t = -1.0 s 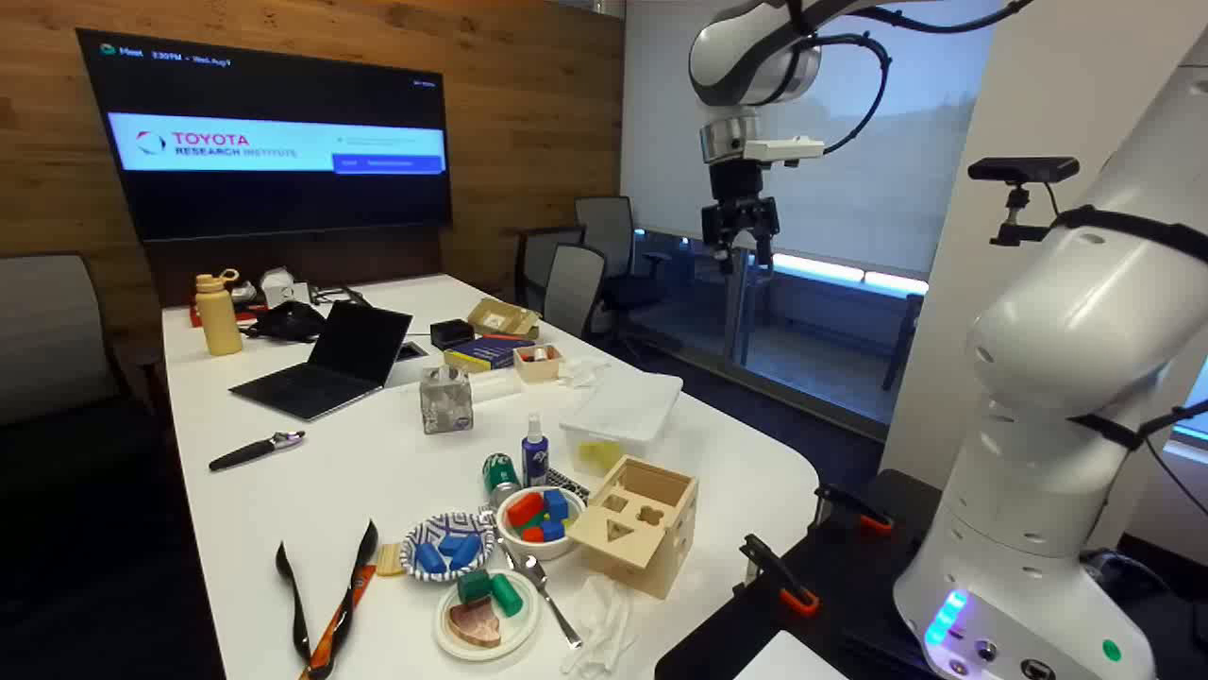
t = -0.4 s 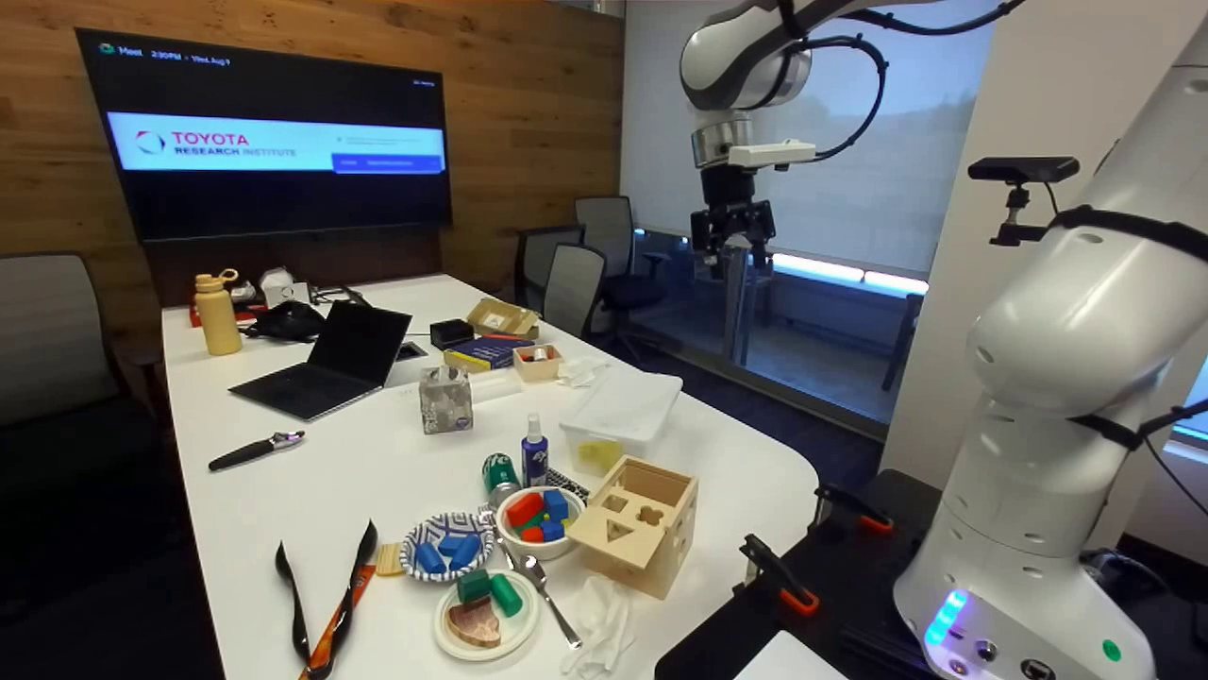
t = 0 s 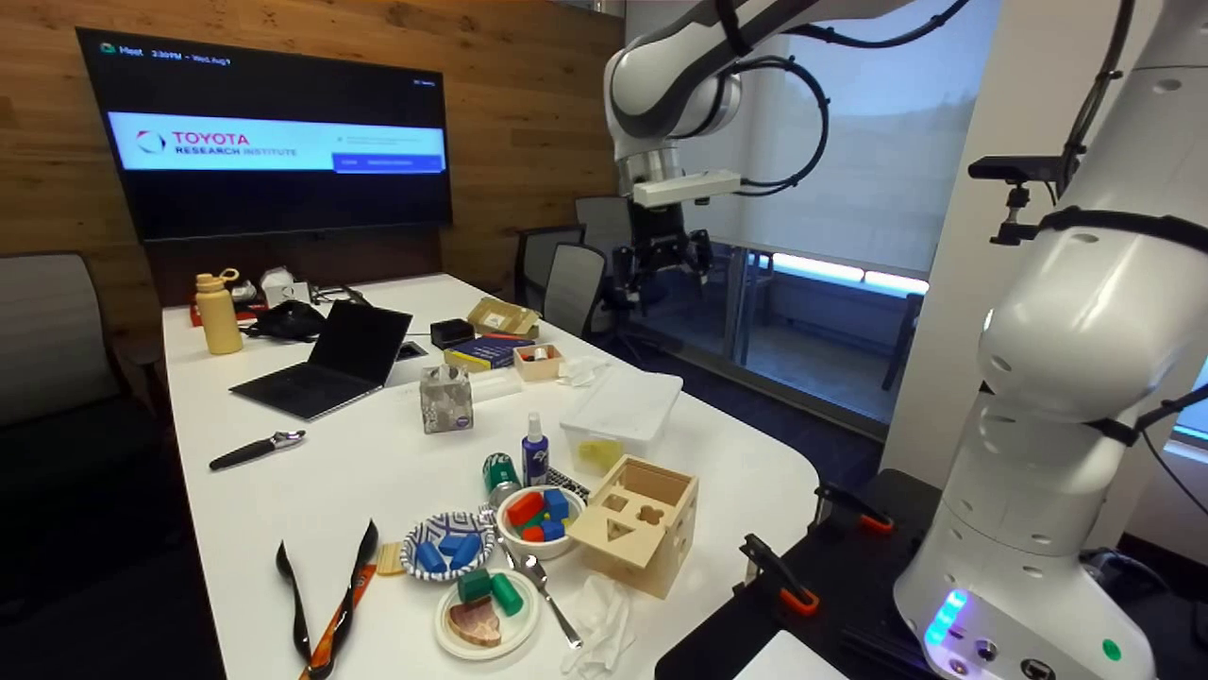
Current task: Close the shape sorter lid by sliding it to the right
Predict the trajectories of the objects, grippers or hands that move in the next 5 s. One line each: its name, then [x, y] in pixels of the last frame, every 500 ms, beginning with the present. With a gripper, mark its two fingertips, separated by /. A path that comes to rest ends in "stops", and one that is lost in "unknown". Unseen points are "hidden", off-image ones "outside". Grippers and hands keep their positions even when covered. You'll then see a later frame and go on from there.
wooden shape sorter lid: [625, 521] [625, 521] [625, 521] [625, 521] [625, 521] [625, 521] [627, 519] [633, 510] [636, 504] [642, 497] [645, 494]
gripper: [694, 305]/[643, 318] [621, 396]/[559, 409] [614, 492]/[551, 495] [624, 544]/[565, 540] [627, 567]/[570, 562] [623, 581]/[567, 572] [630, 564]/[577, 555] [637, 550]/[586, 543] [643, 545]/[593, 538] [651, 535]/[602, 528] [655, 529]/[608, 522]

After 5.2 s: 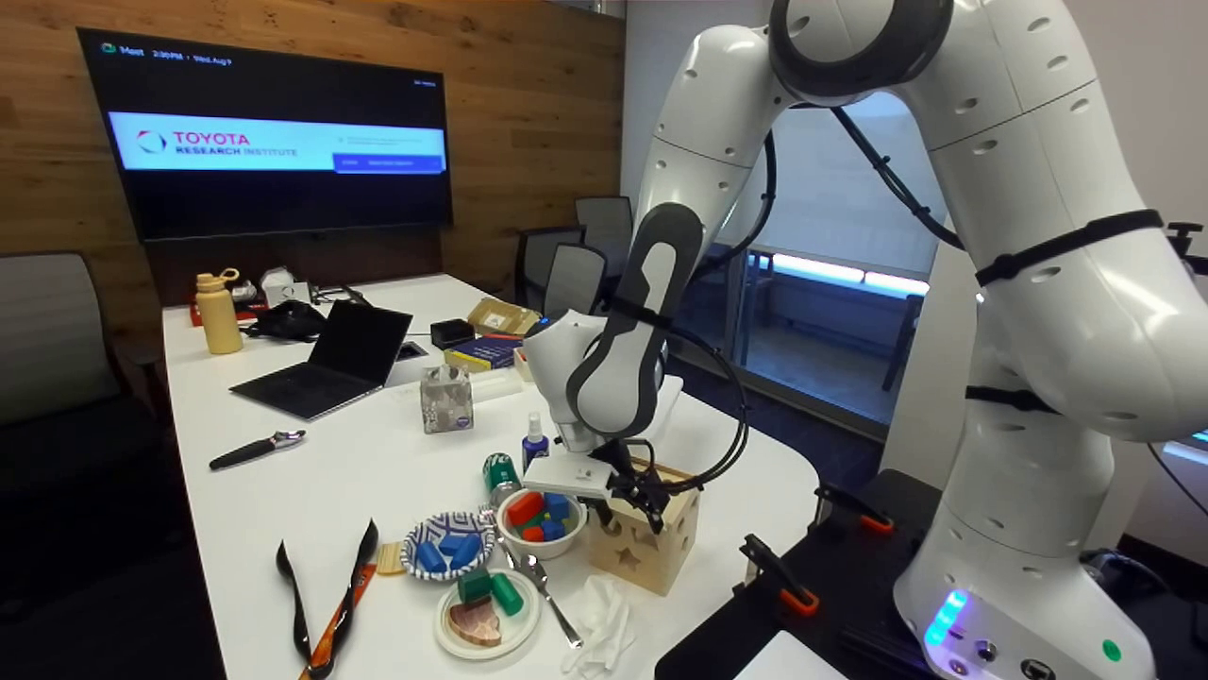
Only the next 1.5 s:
gripper: [655, 528]/[608, 521] [641, 512]/[591, 505] [645, 457]/[595, 454] [653, 422]/[601, 426]

